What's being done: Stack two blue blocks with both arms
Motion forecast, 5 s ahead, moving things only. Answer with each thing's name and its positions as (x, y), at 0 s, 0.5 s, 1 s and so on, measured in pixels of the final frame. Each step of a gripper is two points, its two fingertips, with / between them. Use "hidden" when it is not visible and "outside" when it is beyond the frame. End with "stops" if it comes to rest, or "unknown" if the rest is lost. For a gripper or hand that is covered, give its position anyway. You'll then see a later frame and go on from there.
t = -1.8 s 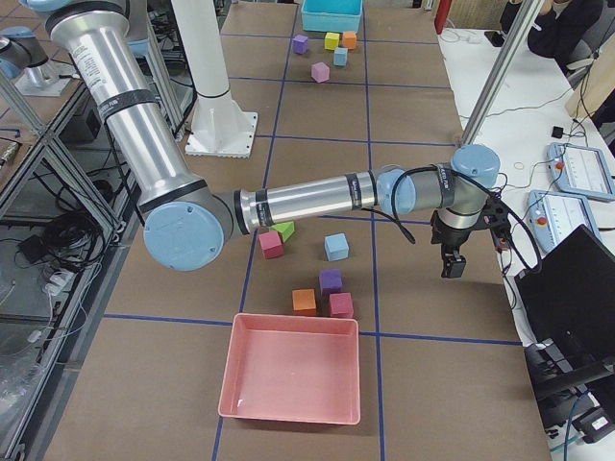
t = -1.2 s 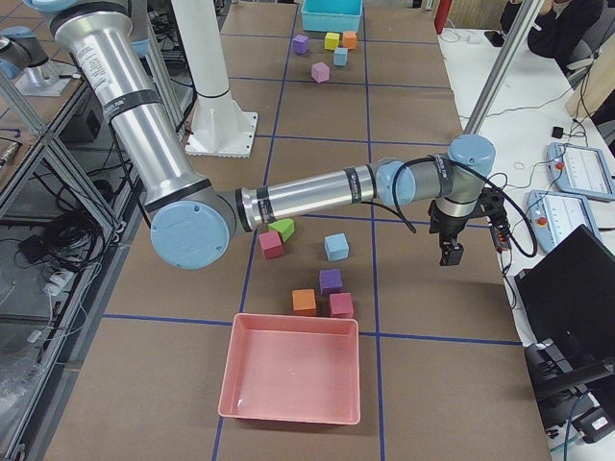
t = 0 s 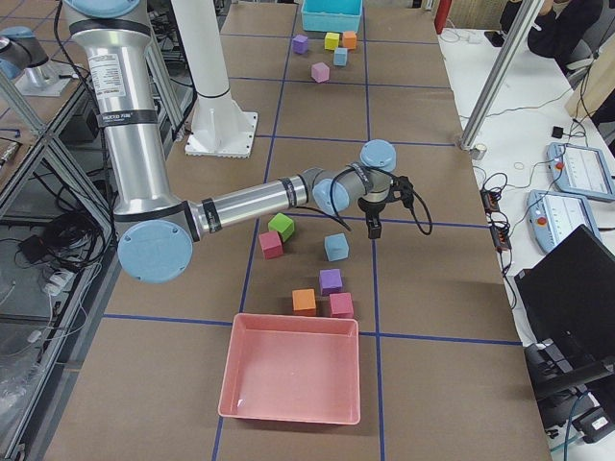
light blue block: (336, 247) (336, 247) (336, 247) (336, 247) (336, 247) (337, 247) (338, 247) (338, 241) (338, 202) (338, 162) (336, 129)
robot's right gripper: (366, 212)/(372, 237) (343, 217)/(349, 241) (333, 226)/(339, 248) (330, 230)/(339, 251) (330, 233)/(341, 253) (330, 236)/(340, 256) (332, 245)/(340, 259) (335, 239)/(342, 252) (357, 175)/(362, 187) (347, 131)/(349, 141) (334, 128)/(334, 137)

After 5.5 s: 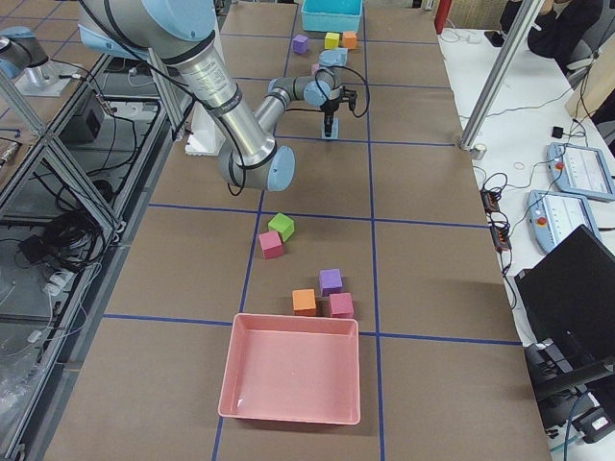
robot's left gripper: outside outside outside outside/(368, 8) (367, 21)/(364, 30) (360, 38)/(358, 47) (352, 45)/(350, 54) (345, 52)/(344, 60) (342, 52)/(341, 61) (341, 55)/(340, 62) (342, 57)/(341, 63)
robot's right gripper: (329, 128)/(328, 137) (329, 129)/(329, 138) (332, 124)/(331, 138) (362, 120)/(363, 137) (416, 172)/(423, 194) (447, 218)/(460, 247) (447, 246)/(461, 280) (446, 253)/(460, 288) stops

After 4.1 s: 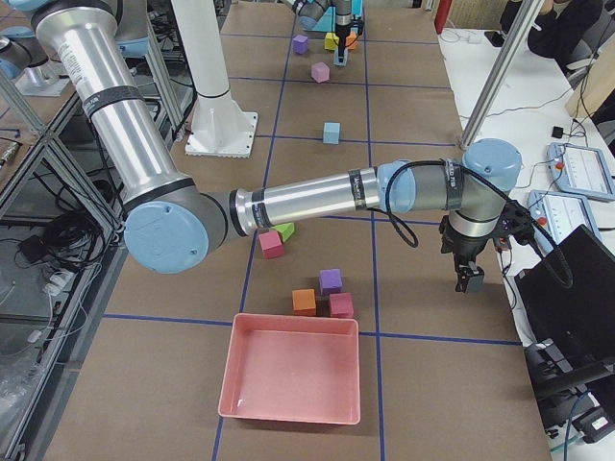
light blue block: (340, 57) (341, 57) (342, 58) (343, 60) (348, 65) (348, 77) (340, 98) (339, 110) (338, 118) stops
robot's left gripper: (342, 53)/(340, 62) (341, 56)/(340, 62) (342, 58)/(341, 63) (346, 58)/(345, 63) (358, 54)/(359, 60) (346, 78)/(348, 85) (340, 100)/(343, 108) (339, 112)/(341, 120) (339, 118)/(341, 126) stops
robot's right gripper: (446, 254)/(460, 289) (445, 255)/(459, 290) (444, 257)/(457, 293) (442, 260)/(455, 295) (438, 265)/(450, 301) stops

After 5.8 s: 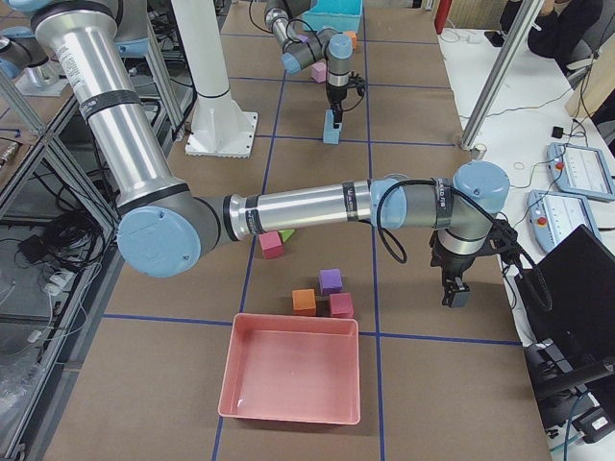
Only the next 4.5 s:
robot's left gripper: (334, 118)/(336, 127) (333, 113)/(336, 125) (344, 81)/(346, 92) (374, 30)/(374, 39) outside/(375, 3) outside stops
robot's right gripper: (435, 267)/(447, 303) (435, 267)/(447, 302) (435, 266)/(446, 302) (434, 265)/(445, 300) (431, 259)/(443, 292) (430, 255)/(442, 288) stops

